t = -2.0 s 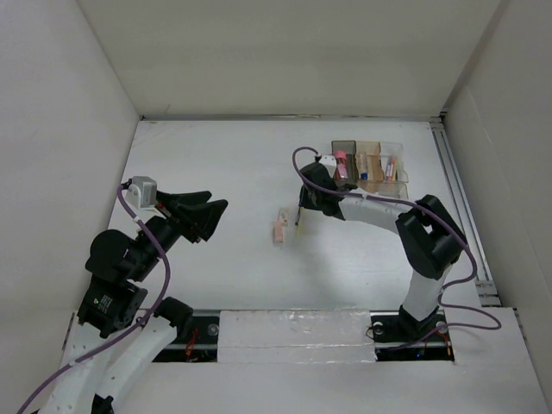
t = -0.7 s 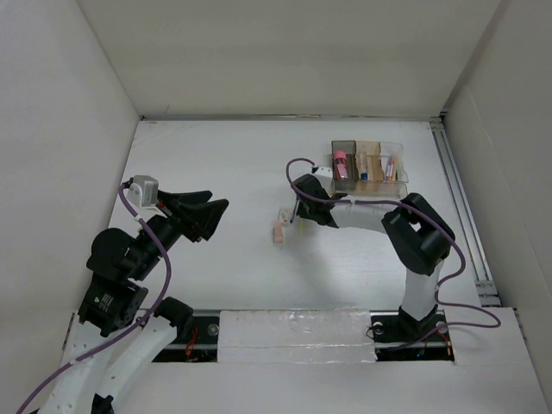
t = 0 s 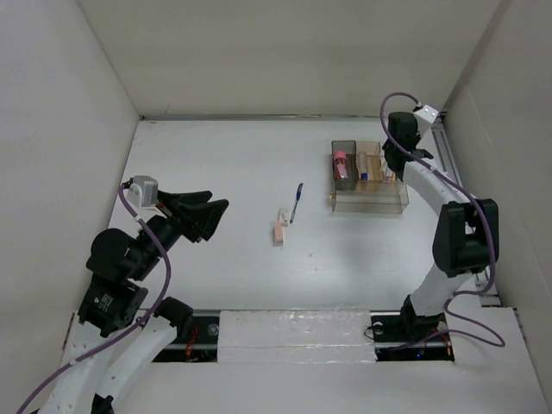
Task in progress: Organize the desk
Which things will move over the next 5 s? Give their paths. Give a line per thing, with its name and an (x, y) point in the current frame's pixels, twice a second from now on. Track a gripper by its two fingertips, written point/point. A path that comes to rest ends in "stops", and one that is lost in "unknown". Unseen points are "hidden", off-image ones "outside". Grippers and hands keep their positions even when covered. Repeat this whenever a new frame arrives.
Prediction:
blue pen: (296, 203) (296, 203) (296, 203) (296, 203) (296, 203) (296, 203) (299, 202) hidden (394, 158) (390, 162) (389, 165)
robot's right gripper: (398, 144)/(398, 144) (405, 148)/(405, 148) (398, 152)/(398, 152) (390, 149)/(394, 151) (318, 159)/(325, 161) (296, 199)/(303, 200) (300, 201)/(300, 201) (347, 152)/(347, 152) (402, 140)/(402, 140) (396, 149)/(396, 149) (392, 158)/(397, 160)

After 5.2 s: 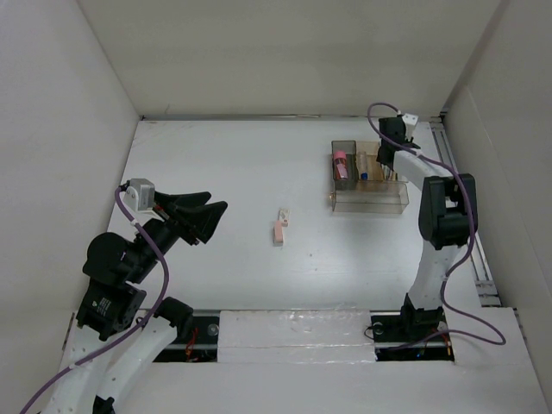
pink mini stapler: (278, 233) (278, 233) hidden hidden hidden hidden (356, 199) (347, 195) stops
robot's right gripper: (390, 158)/(398, 161) (331, 136)/(331, 136) (265, 225)/(285, 223) (276, 237)/(283, 237) (315, 193)/(322, 195) (359, 184)/(365, 188) (357, 182)/(368, 189) (281, 212)/(299, 214) (284, 210)/(287, 210) (335, 174)/(341, 178) (365, 182)/(371, 187)

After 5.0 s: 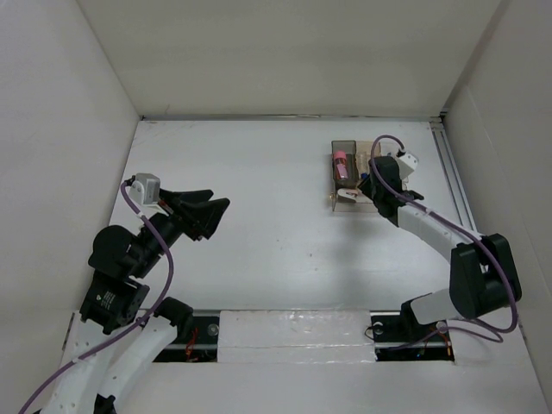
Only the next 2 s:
robot's left gripper: (212, 190)/(228, 198) (213, 189)/(229, 197) (214, 187)/(238, 198) (215, 184)/(240, 194) (208, 182)/(235, 187)
robot's right gripper: (365, 182)/(371, 186) (360, 174)/(376, 186) (318, 189)/(318, 189) (294, 219)/(303, 212) (274, 265)/(286, 258)

